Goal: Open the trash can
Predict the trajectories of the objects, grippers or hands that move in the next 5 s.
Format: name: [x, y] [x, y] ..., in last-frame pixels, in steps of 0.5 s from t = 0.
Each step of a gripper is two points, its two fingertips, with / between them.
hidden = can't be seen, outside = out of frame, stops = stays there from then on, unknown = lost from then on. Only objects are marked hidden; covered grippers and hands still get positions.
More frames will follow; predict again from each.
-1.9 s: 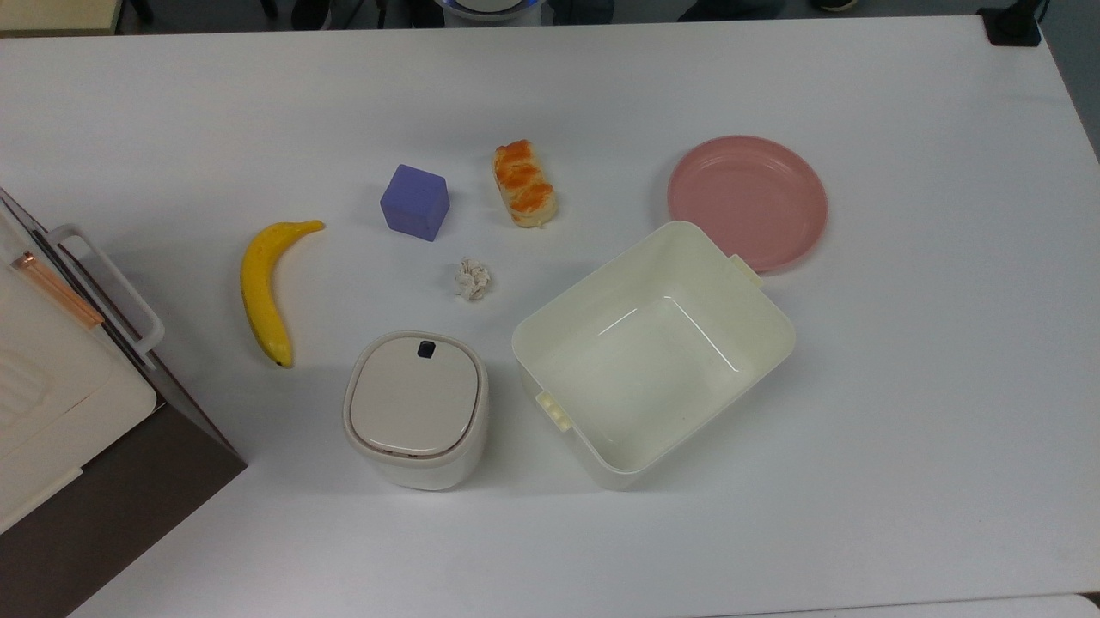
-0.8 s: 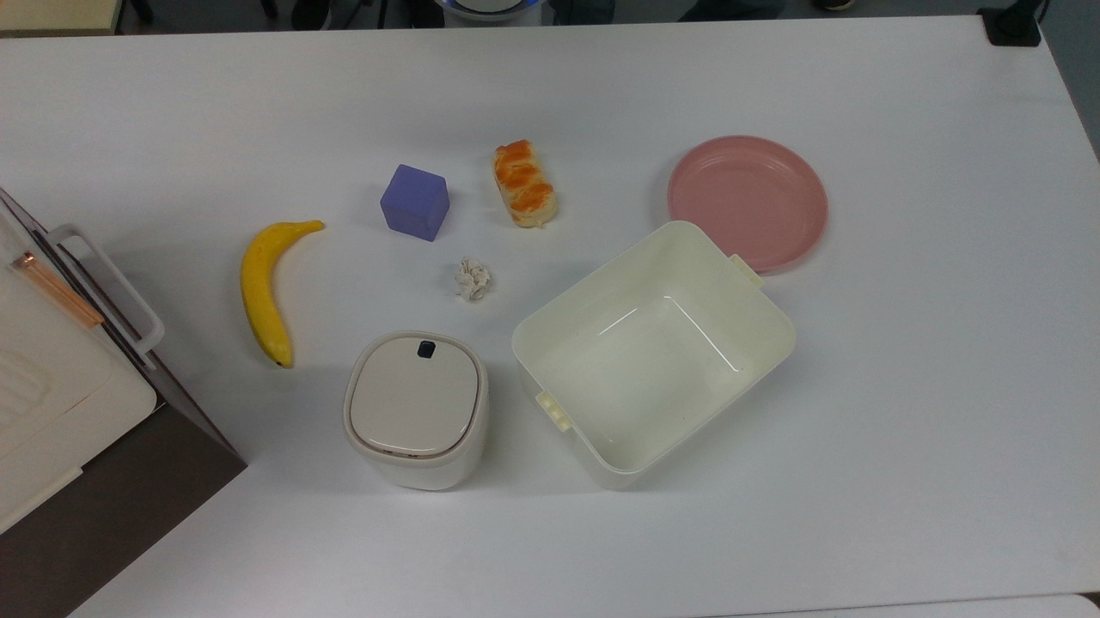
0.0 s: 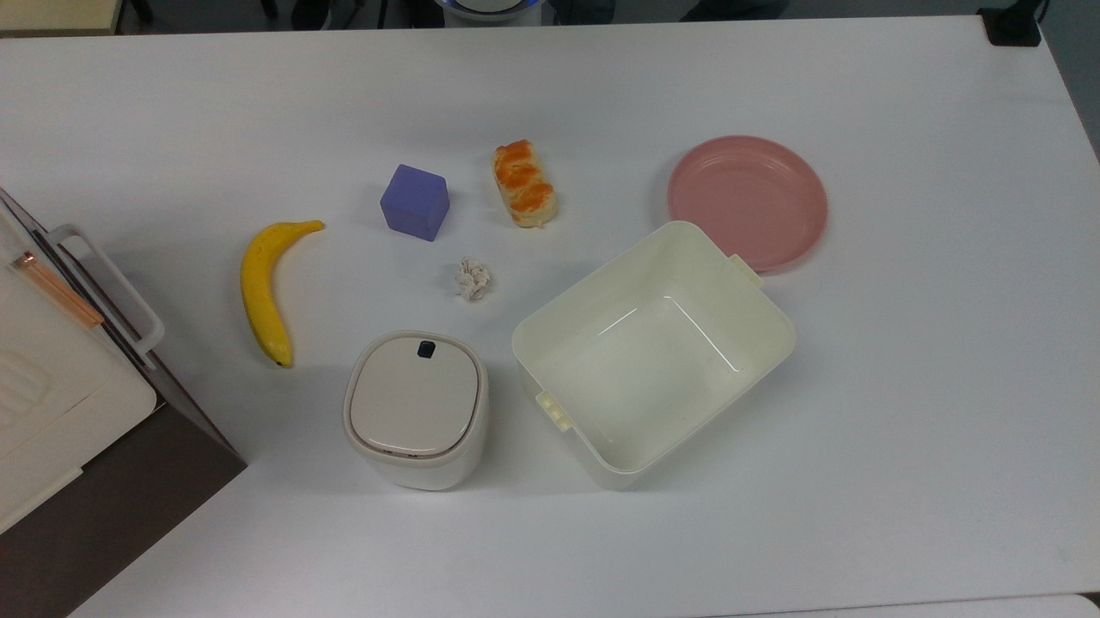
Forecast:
gripper: outside/[361, 2] outside/[354, 2] outside/[354, 1] outside [287, 6]/[342, 11] [351, 99]/[352, 99] [363, 213]/[364, 213] [403, 289]/[404, 289] [402, 328]/[402, 328] [408, 348]/[409, 348] [411, 358]/[412, 358]

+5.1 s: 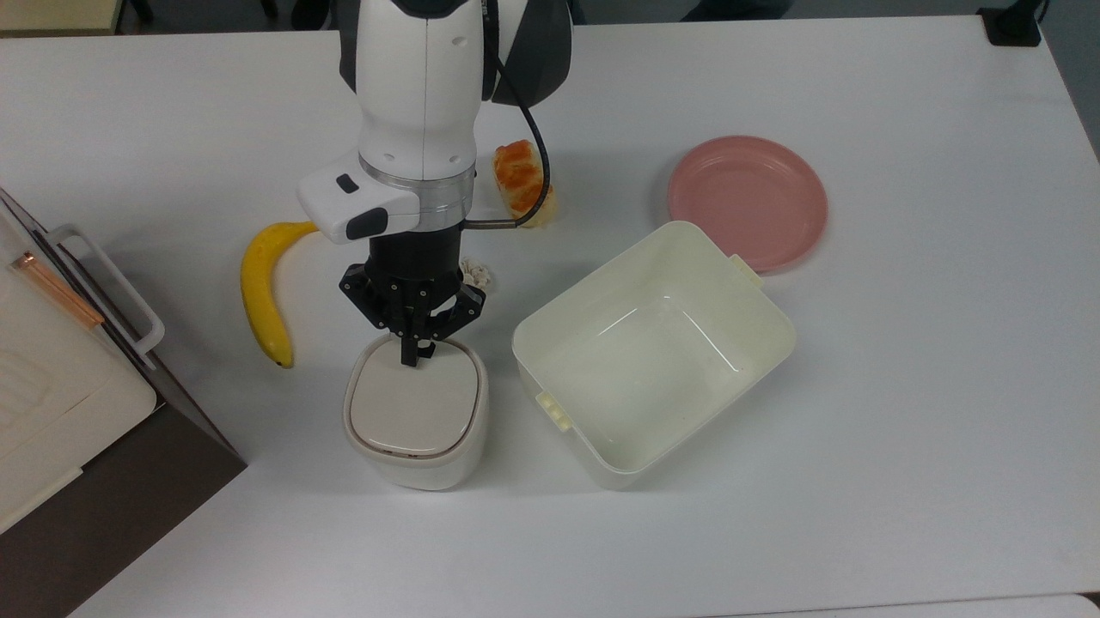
gripper: [411, 359]/[412, 359] [408, 359]/[408, 360] [415, 363]/[415, 363] [425, 367]/[426, 367] [418, 367]/[419, 367] [406, 340]/[407, 340] [394, 228]/[394, 229] [399, 27]/[400, 27] outside outside outside

